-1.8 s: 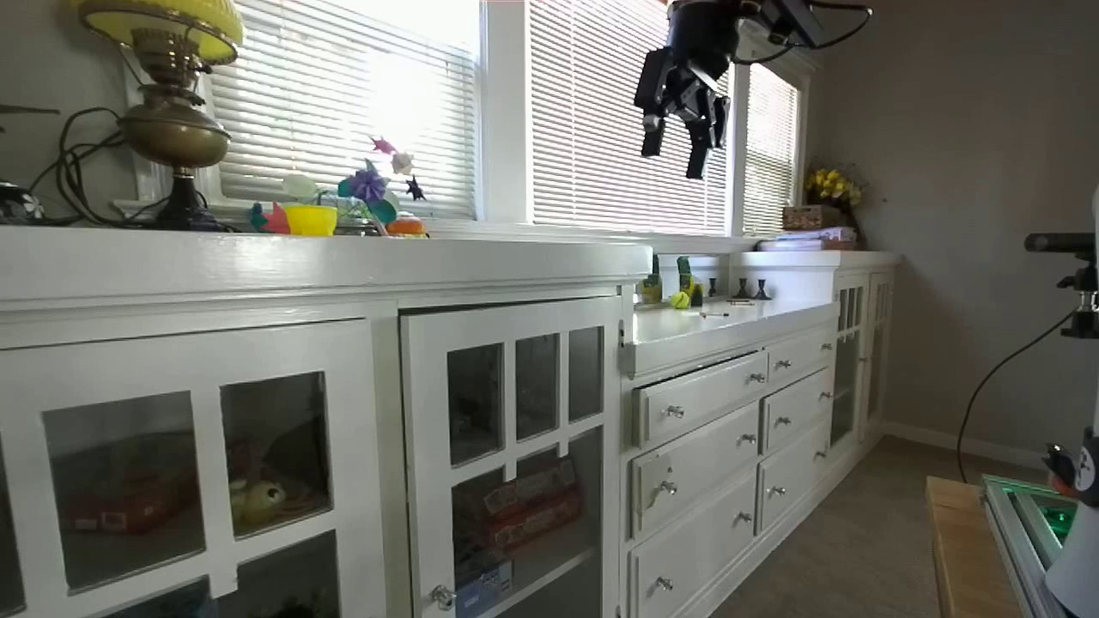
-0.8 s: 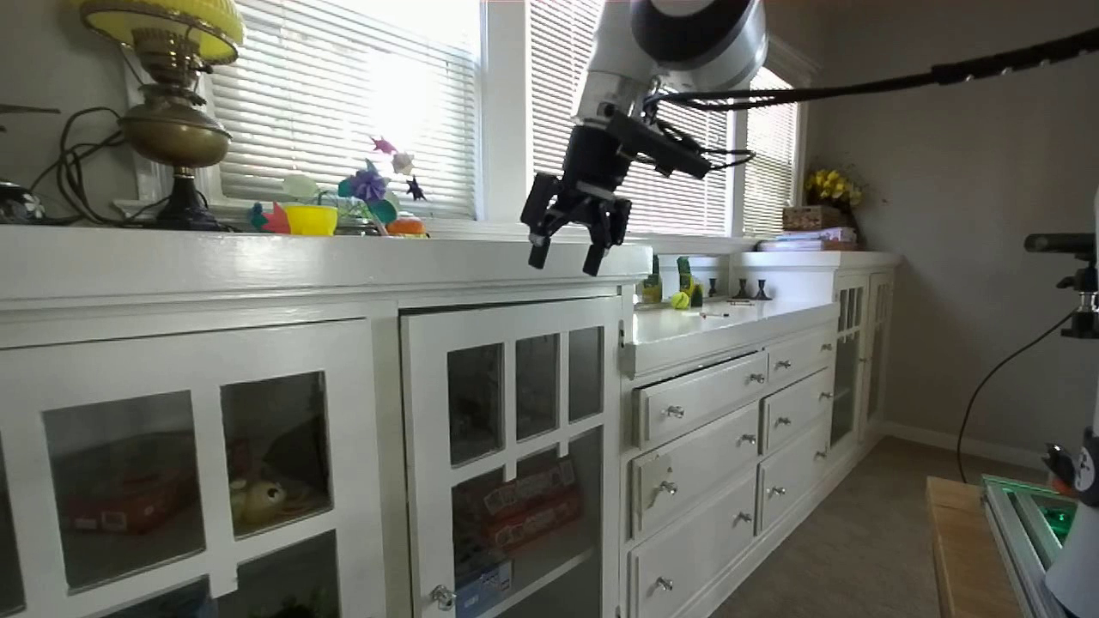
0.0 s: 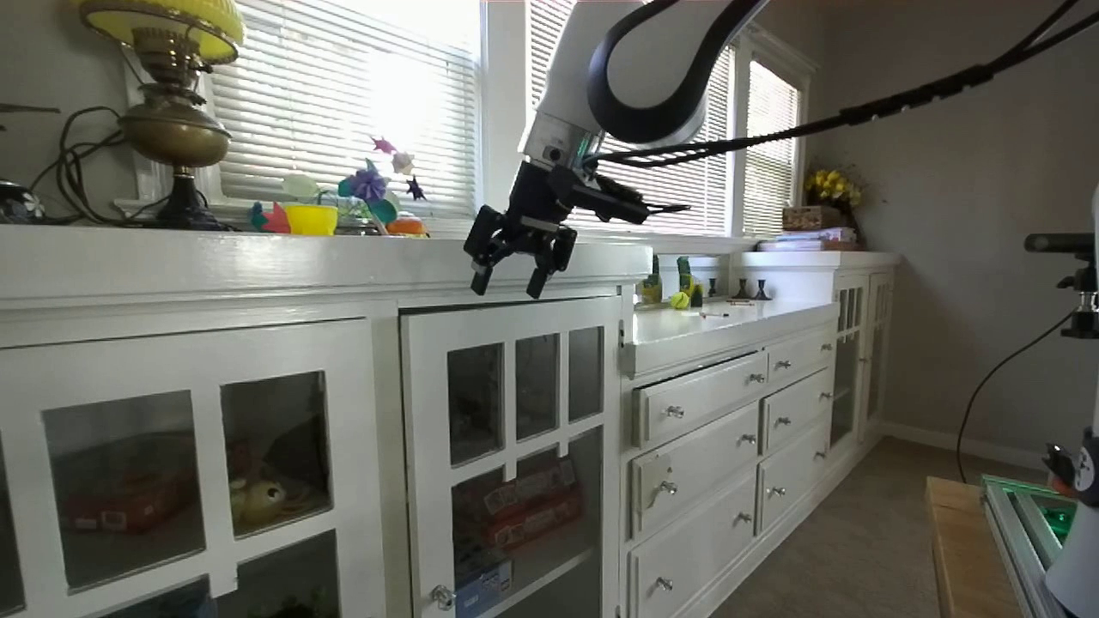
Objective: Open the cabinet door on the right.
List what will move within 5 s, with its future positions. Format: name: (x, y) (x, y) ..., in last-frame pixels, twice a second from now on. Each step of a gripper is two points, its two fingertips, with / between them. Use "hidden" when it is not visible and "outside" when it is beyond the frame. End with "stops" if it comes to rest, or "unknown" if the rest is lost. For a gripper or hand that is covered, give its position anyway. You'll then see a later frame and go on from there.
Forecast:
white glass-paned cabinet door: (513, 463) (513, 463) (513, 463) (513, 463) (513, 463) (514, 463) (515, 463) (522, 465) (550, 466) (618, 468) (700, 466)
gripper: (530, 295)/(479, 291) (540, 300)/(487, 299) (492, 286)/(430, 284) (456, 298)/(393, 305) (450, 307)/(391, 321) (458, 307)/(402, 327) (440, 314)/(404, 327) (437, 318)/(420, 324) (486, 325)/(485, 326) (616, 333)/(615, 333) (808, 322)/(795, 331)

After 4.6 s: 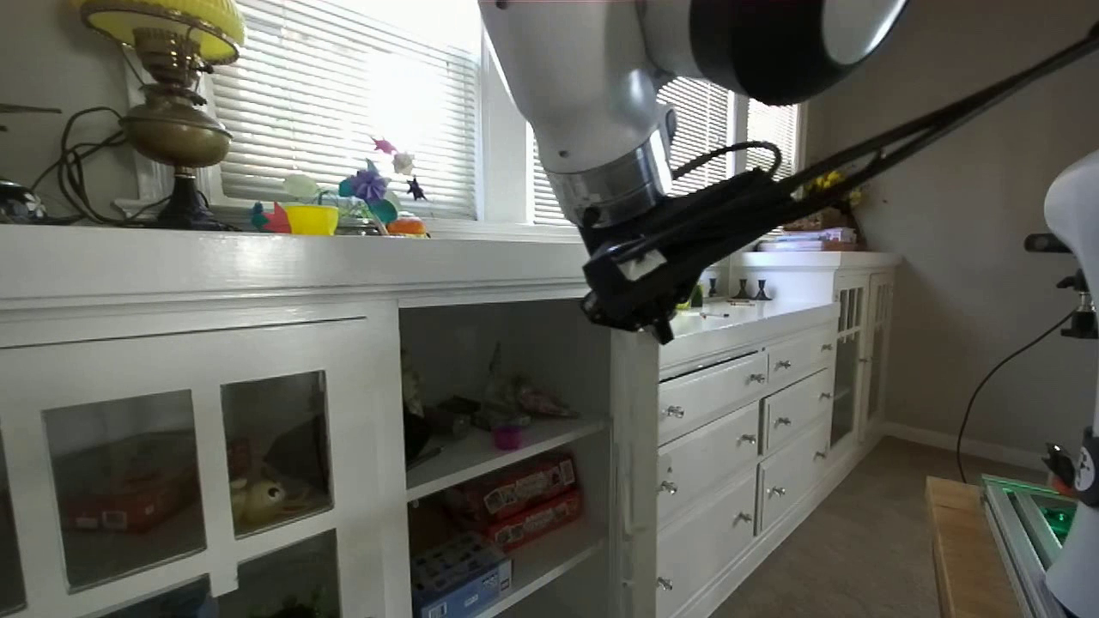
white glass-paned cabinet door: (635, 469) (711, 465) (718, 465) (718, 465) (718, 465) (723, 465) (731, 465) (749, 463) (758, 462) (765, 461) (767, 460)
gripper: (655, 334)/(654, 334) (828, 313)/(806, 327) (736, 257)/(677, 282) (638, 312)/(569, 324) (652, 391)/(579, 402) (732, 418)/(658, 438) (808, 385)/(738, 415) (853, 342)/(787, 379) (847, 319)/(789, 358) (842, 313)/(794, 354) (853, 311)/(810, 354)

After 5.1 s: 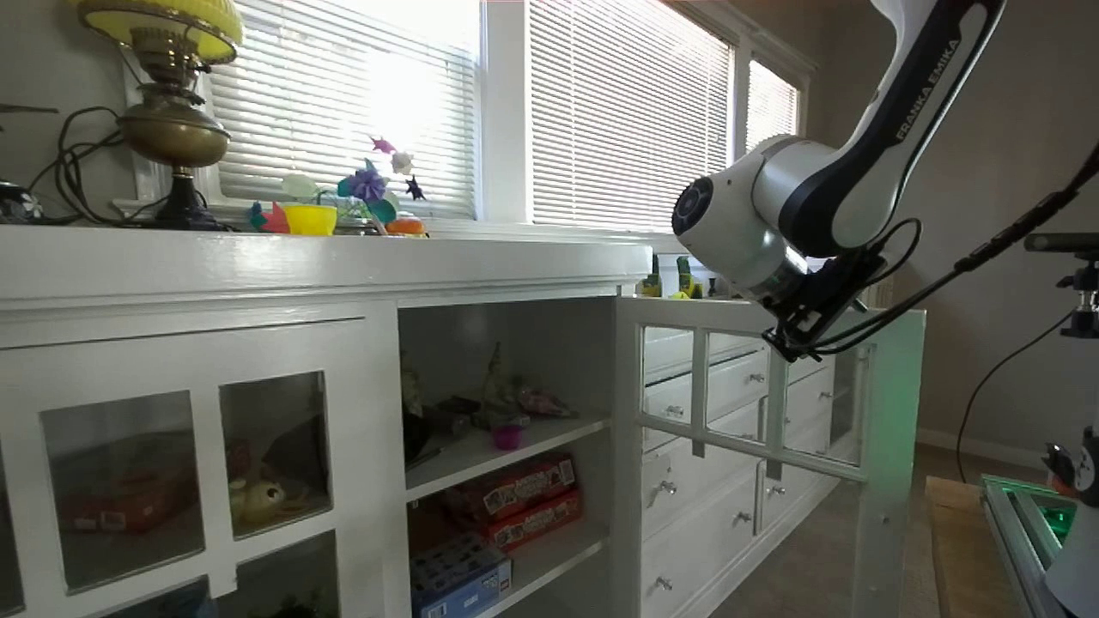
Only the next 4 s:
gripper: (854, 310)/(813, 354) (888, 305)/(853, 349) (895, 303)/(859, 346) (805, 293)/(761, 329) (702, 273)/(650, 296) (605, 240)/(547, 239) (543, 215)/(482, 183) (517, 214)/(453, 158) (552, 205)/(492, 143)

